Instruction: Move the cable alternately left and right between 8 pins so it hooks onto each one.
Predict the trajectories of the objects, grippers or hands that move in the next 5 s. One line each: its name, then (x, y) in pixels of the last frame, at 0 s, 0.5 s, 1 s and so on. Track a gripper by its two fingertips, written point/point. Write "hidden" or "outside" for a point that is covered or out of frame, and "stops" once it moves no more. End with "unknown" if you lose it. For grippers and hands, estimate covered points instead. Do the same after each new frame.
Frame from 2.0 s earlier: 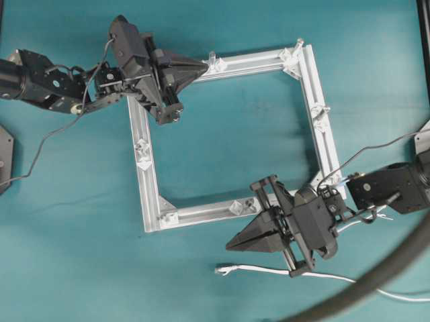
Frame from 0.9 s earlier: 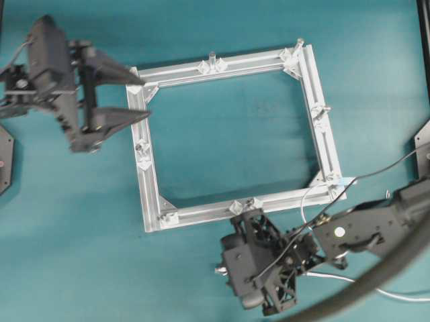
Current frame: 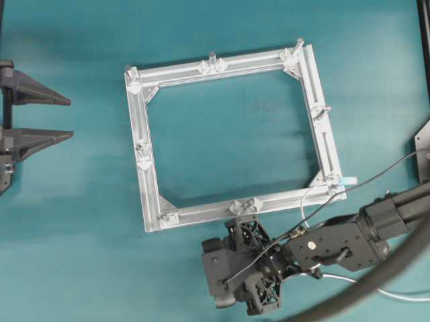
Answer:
white cable: (359, 258) (359, 258) (361, 251) (362, 244) (361, 237) (355, 234) (350, 233) (341, 234) (319, 231) (303, 228) (296, 225)
left gripper: (71, 103)/(74, 134) (69, 106)/(72, 136) (68, 107)/(71, 137) (68, 108)/(70, 138) (62, 107)/(64, 138) (46, 111)/(47, 141) stops
right gripper: (238, 264)/(241, 274) (237, 267)/(238, 270) (248, 230)/(248, 233) (259, 193)/(258, 195) (260, 158)/(258, 160) (229, 160)/(228, 163) (215, 171)/(214, 174) (207, 207)/(207, 210) (178, 236)/(179, 239) (153, 240)/(153, 242) (133, 208)/(131, 210)

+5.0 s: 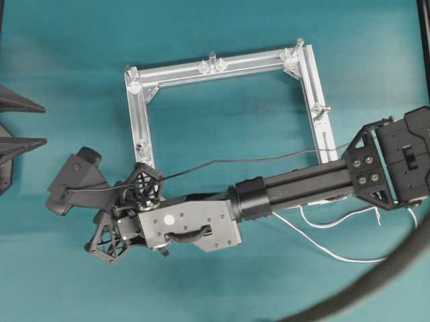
white cable: (296, 225) (293, 223) (282, 211) (270, 205) (265, 203) (255, 202) (238, 201) (230, 201) (229, 200) (228, 197) (223, 188)
right gripper: (133, 208)/(131, 210) (159, 192)/(157, 194) (181, 135)/(179, 137) (165, 106)/(163, 109) (137, 104)/(136, 107) (125, 90)/(124, 93) (128, 61)/(126, 63) (139, 54)/(137, 56) (156, 65)/(154, 67) (173, 80)/(171, 82) (189, 94)/(186, 96)

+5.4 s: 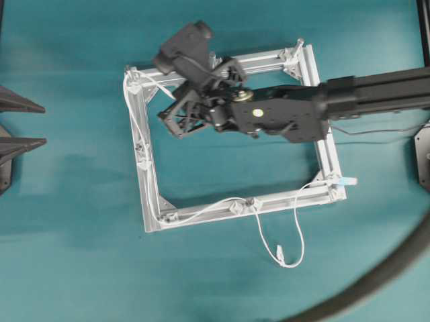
white cable: (218, 181) (214, 169) (211, 153) (213, 141) (213, 138) stops
right gripper: (201, 105)/(199, 107) (242, 101)/(240, 103) (284, 84)/(282, 86) (308, 58)/(306, 60) (316, 48)/(314, 50) (318, 52)/(316, 54) (316, 65)/(314, 67) (316, 69)/(313, 72) (321, 67)/(314, 74) (316, 62)/(304, 74) (315, 75)/(302, 90)

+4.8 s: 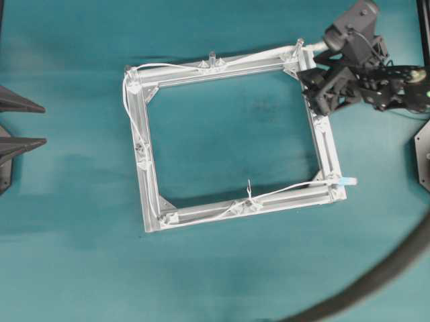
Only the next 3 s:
right gripper: (313, 59)/(298, 74) (324, 89)/(314, 106) (348, 83)/(341, 106) (361, 92)/(356, 116) (364, 93)/(360, 117) stops

